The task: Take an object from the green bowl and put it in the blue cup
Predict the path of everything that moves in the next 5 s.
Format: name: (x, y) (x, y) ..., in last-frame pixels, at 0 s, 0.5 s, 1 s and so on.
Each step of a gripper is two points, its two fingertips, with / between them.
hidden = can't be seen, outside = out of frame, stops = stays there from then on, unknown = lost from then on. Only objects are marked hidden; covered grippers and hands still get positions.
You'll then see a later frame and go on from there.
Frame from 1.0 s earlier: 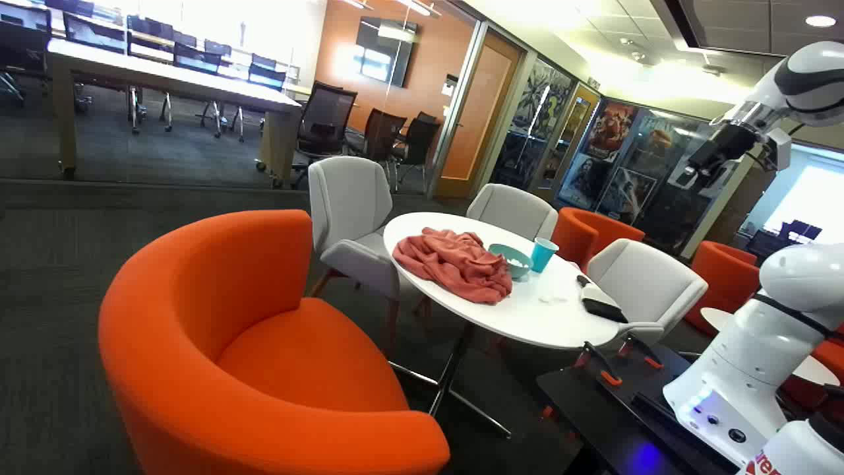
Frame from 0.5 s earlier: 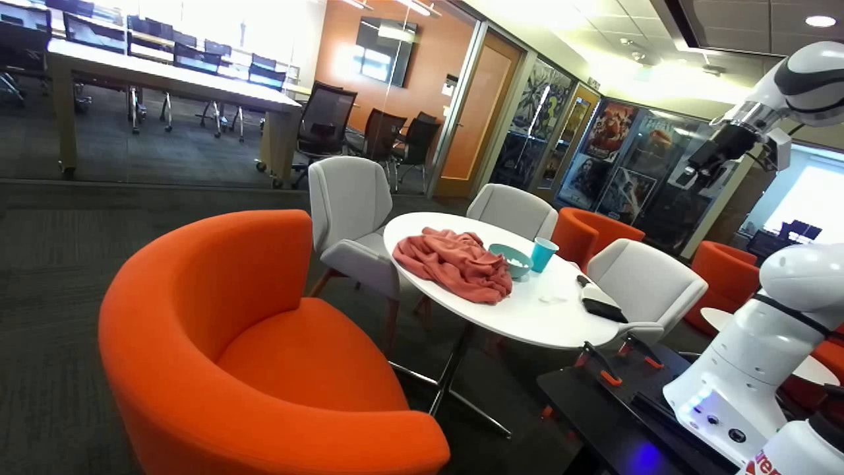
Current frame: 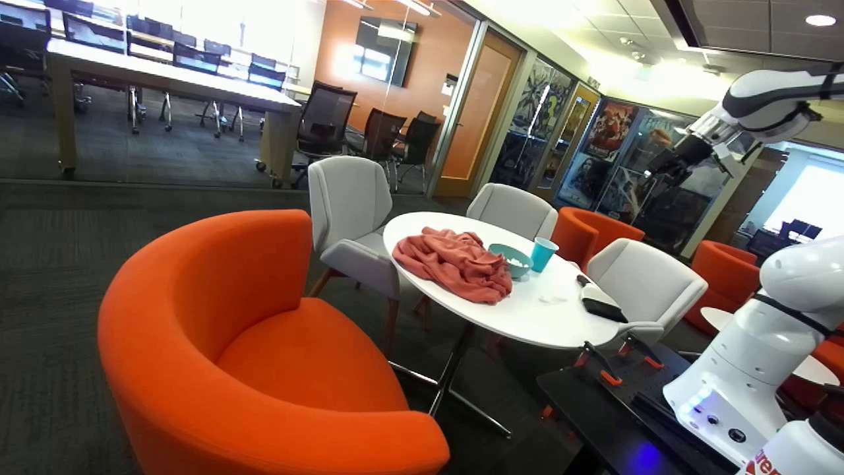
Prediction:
gripper: (653, 194)/(641, 184) (604, 219)/(589, 211) (605, 219)/(589, 212) (580, 232)/(561, 224) (552, 247)/(534, 241) (534, 250)/(520, 246) (523, 256)/(510, 252) (512, 257)/(500, 254) (505, 261)/(497, 259) (500, 261)/(500, 261) (512, 246)/(512, 246)

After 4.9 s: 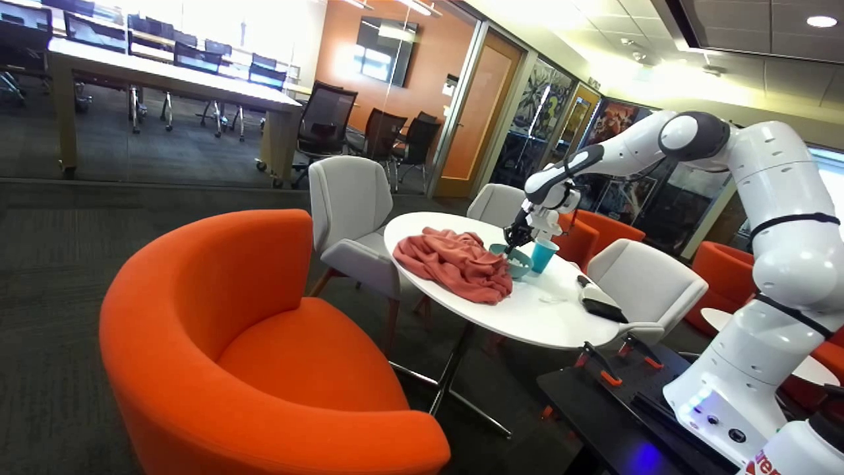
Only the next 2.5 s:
small white piece: (506, 256) (540, 232) (563, 226) (565, 236) (555, 239) (545, 240)
gripper: (506, 253)/(506, 252) (536, 228)/(535, 228) (570, 222)/(569, 222) (570, 232)/(569, 232) (559, 236)/(558, 236) (547, 239)/(546, 238)

